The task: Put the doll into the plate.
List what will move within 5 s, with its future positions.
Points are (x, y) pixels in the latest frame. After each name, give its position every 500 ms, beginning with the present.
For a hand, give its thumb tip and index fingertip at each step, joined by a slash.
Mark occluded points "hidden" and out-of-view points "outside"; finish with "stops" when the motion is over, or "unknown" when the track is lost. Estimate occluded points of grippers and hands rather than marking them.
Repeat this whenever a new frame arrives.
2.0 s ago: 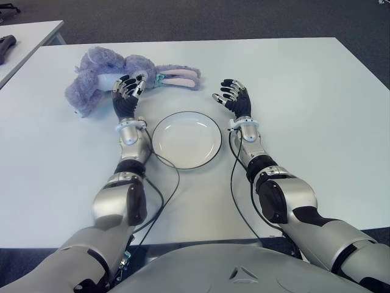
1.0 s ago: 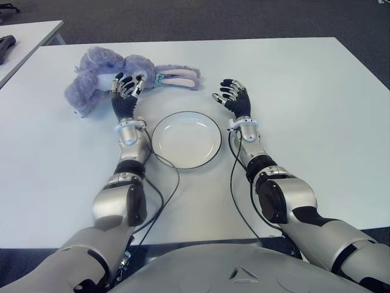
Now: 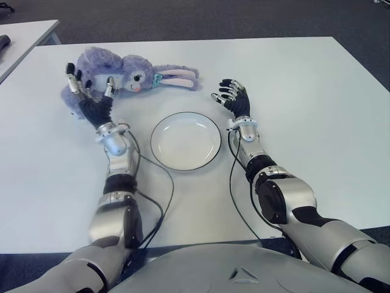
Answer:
left robot hand: (111, 78)/(71, 63) (96, 84)/(46, 63) (87, 91)/(42, 70) (82, 88)/(40, 66) (71, 76)/(35, 48) (75, 68)/(42, 36) (84, 67)/(54, 33) (91, 73)/(67, 39) (98, 79)/(80, 46) (100, 79)/(85, 45) (103, 75)/(91, 41)

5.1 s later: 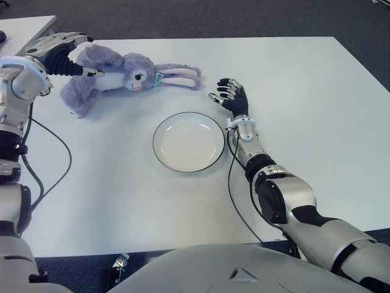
left robot hand: (104, 74)/(93, 40) (111, 73)/(102, 40) (118, 73)/(110, 41) (125, 74)/(119, 43) (131, 76)/(126, 48) (132, 76)/(127, 50) (131, 78)/(123, 53) (128, 83)/(120, 58) (123, 87)/(120, 64) (119, 88)/(121, 68) (118, 88)/(122, 69)

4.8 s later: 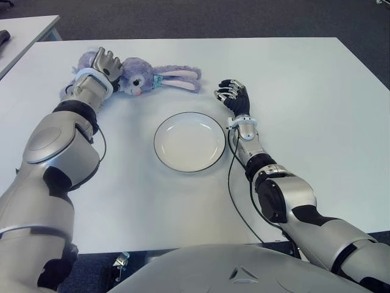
purple plush rabbit doll: (121, 79) (121, 79) (120, 81) (118, 82) (116, 82) (117, 82) (122, 81) (127, 78) (131, 74) (129, 69) (127, 65)
left robot hand: (118, 88)/(121, 68) (118, 88)/(122, 69) (115, 91)/(120, 73) (111, 92)/(116, 74) (109, 91)/(113, 72) (110, 91)/(114, 72) (115, 87)/(119, 67) (118, 84)/(124, 64) (119, 78)/(128, 56) (116, 73)/(126, 50) (113, 70)/(123, 45)

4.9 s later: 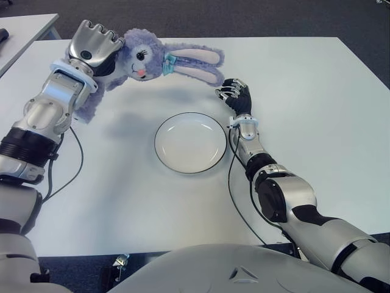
purple plush rabbit doll: (127, 65) (128, 65) (145, 66) (160, 69) (171, 74) (187, 79) (206, 83) (219, 87) (233, 91) (234, 96) (230, 103)
left robot hand: (113, 70)/(123, 45) (112, 71)/(123, 44) (124, 75)/(138, 45) (135, 78)/(152, 47) (145, 81)/(163, 50) (161, 84)/(180, 53) (178, 87)/(199, 56) (191, 91)/(212, 61) (205, 96)/(225, 67) (207, 101)/(224, 74) (204, 112)/(218, 85)

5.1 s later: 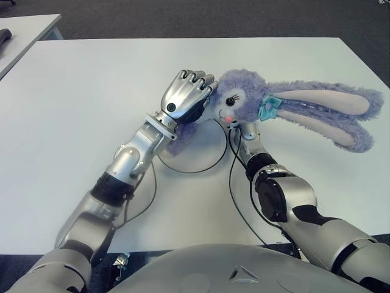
purple plush rabbit doll: (230, 104) (224, 106) (219, 109) (216, 110) (215, 110) (215, 115) (215, 119) (215, 120) (215, 120) (210, 114) (197, 99)
left robot hand: (203, 114)/(217, 87) (198, 116)/(212, 89) (193, 119)/(207, 92) (191, 120)/(204, 93) (190, 121)/(202, 94) (191, 123)/(203, 96) (195, 125)/(206, 94) (199, 127)/(209, 88) (201, 129)/(210, 86) (197, 123)/(205, 79) (187, 104)/(189, 57)

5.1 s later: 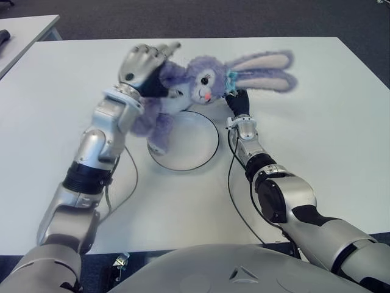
purple plush rabbit doll: (191, 91) (190, 90) (190, 89) (190, 89) (190, 89) (188, 89) (183, 85) (185, 87) (186, 87) (186, 84) (186, 83)
left robot hand: (182, 93)/(180, 45) (181, 64)/(164, 22) (180, 37)/(149, 0) (180, 43)/(154, 1) (178, 52)/(159, 2) (174, 81)/(165, 59) (169, 81)/(160, 68) (172, 82)/(163, 70) (171, 82)/(163, 68) (169, 80)/(162, 64) (171, 79)/(165, 63)

